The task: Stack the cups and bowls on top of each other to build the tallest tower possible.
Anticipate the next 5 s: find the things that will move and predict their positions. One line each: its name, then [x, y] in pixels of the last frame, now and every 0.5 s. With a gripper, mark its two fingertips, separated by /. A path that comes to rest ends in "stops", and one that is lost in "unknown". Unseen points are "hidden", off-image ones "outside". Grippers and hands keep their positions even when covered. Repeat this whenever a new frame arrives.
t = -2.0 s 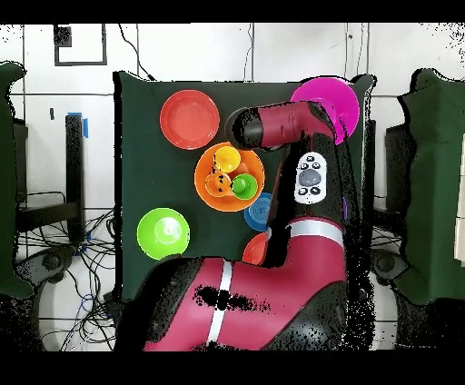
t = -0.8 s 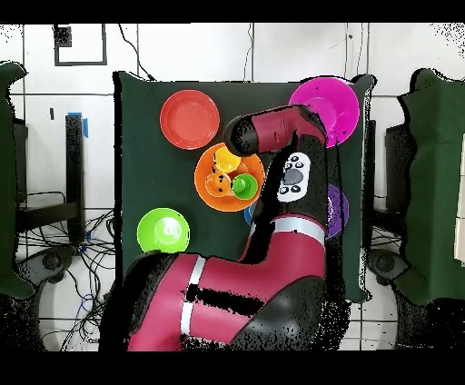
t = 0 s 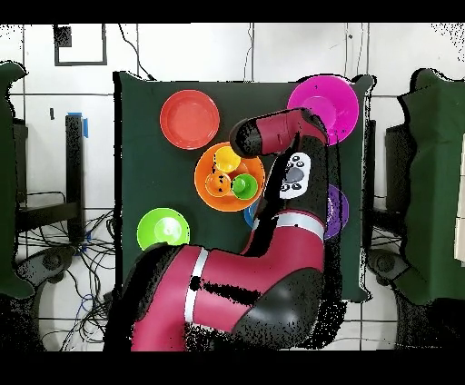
magenta bowl: [323, 110] [316, 100] [316, 100] [312, 97] [306, 88] [312, 86] [310, 86] [305, 84] [304, 79] [305, 82] [295, 93]
gripper: [286, 134]/[294, 124] [293, 124]/[293, 124] [292, 124]/[292, 124] [289, 120]/[289, 120] [289, 115]/[289, 115] [291, 113]/[291, 113] [289, 113]/[289, 113] [285, 116]/[285, 116] [282, 110]/[282, 110] [283, 111]/[283, 111] [274, 123]/[274, 123]

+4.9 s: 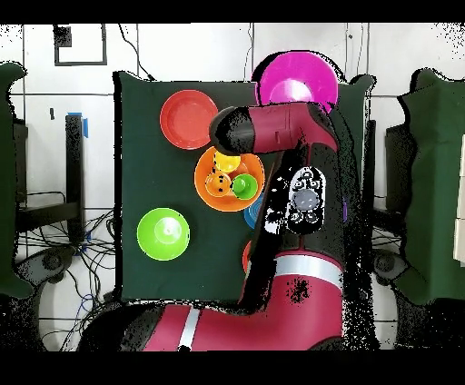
magenta bowl: [298, 91] [284, 100] [275, 105] [276, 110] [273, 129] [269, 150] [267, 166] [264, 179] [262, 185] [258, 182] [243, 169]
gripper: [277, 119]/[277, 119] [263, 133]/[263, 133] [255, 134]/[255, 134] [256, 139]/[256, 139] [254, 156]/[254, 156] [246, 177]/[246, 177] [241, 191]/[241, 191] [239, 202]/[239, 202] [233, 206]/[233, 206] [229, 200]/[229, 200] [214, 187]/[214, 187]

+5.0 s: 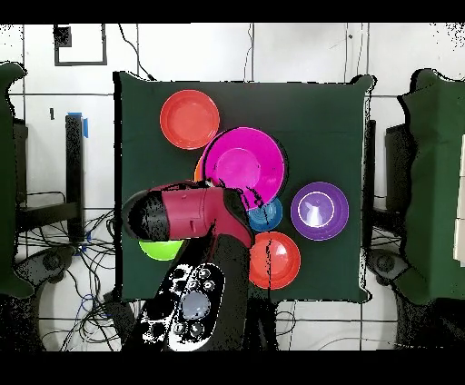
magenta bowl: [243, 169] [233, 173] [234, 177] [241, 179] [245, 178] [247, 177] [248, 177] [248, 176] [246, 177] [245, 180] [241, 181]
gripper: [214, 187]/[214, 187] [202, 188]/[202, 188] [202, 192]/[202, 192] [215, 198]/[215, 198] [218, 196]/[218, 196] [221, 195]/[221, 195] [220, 194]/[220, 194] [220, 194]/[220, 194] [219, 194]/[219, 194] [217, 194]/[217, 194] [210, 194]/[210, 194]

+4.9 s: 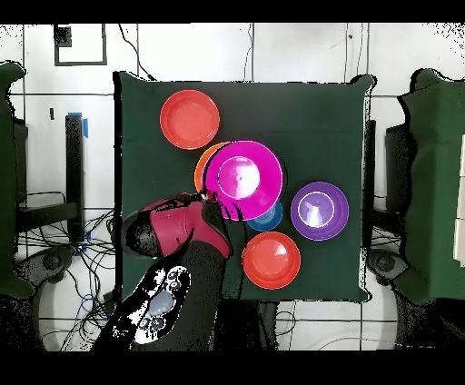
magenta bowl: [242, 181] [237, 181] [233, 183] [233, 185] [233, 186] [233, 186] [234, 185] [235, 183] [235, 183] [235, 183] [230, 191]
gripper: [211, 194]/[211, 194] [206, 195]/[206, 195] [205, 196]/[205, 196] [205, 198]/[205, 198] [207, 200]/[207, 200] [206, 200]/[206, 200] [204, 201]/[208, 199] [200, 203]/[212, 198] [200, 202]/[212, 197] [197, 201]/[209, 196] [189, 205]/[201, 200]

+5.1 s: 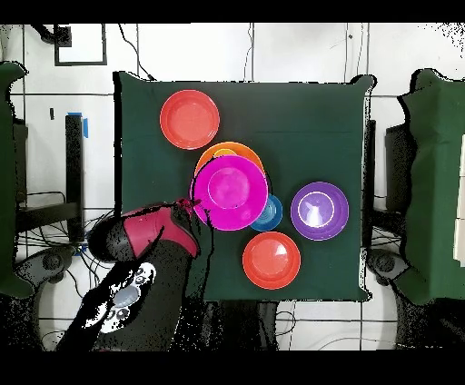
gripper: [185, 207]/[197, 202] [182, 212]/[194, 206] [183, 206]/[195, 200] [182, 199]/[194, 193] [178, 189]/[191, 184] [181, 175]/[194, 169] [184, 164]/[197, 159] [171, 161]/[183, 156] [157, 162]/[169, 156] [159, 167]/[171, 162] [165, 162]/[178, 158]

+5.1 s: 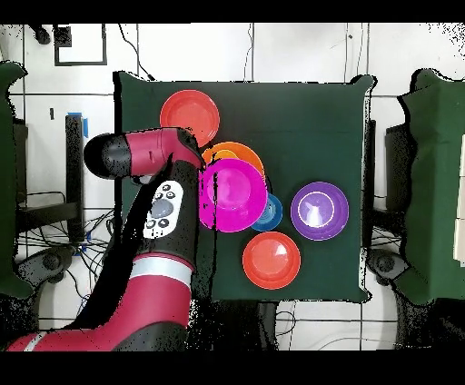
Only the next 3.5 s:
gripper: [166, 161]/[179, 158] [162, 157]/[177, 154] [153, 154]/[169, 150] [166, 155]/[183, 153] [190, 152]/[207, 151] [213, 150]/[231, 149] [227, 148]/[244, 146] [231, 145]/[248, 143]

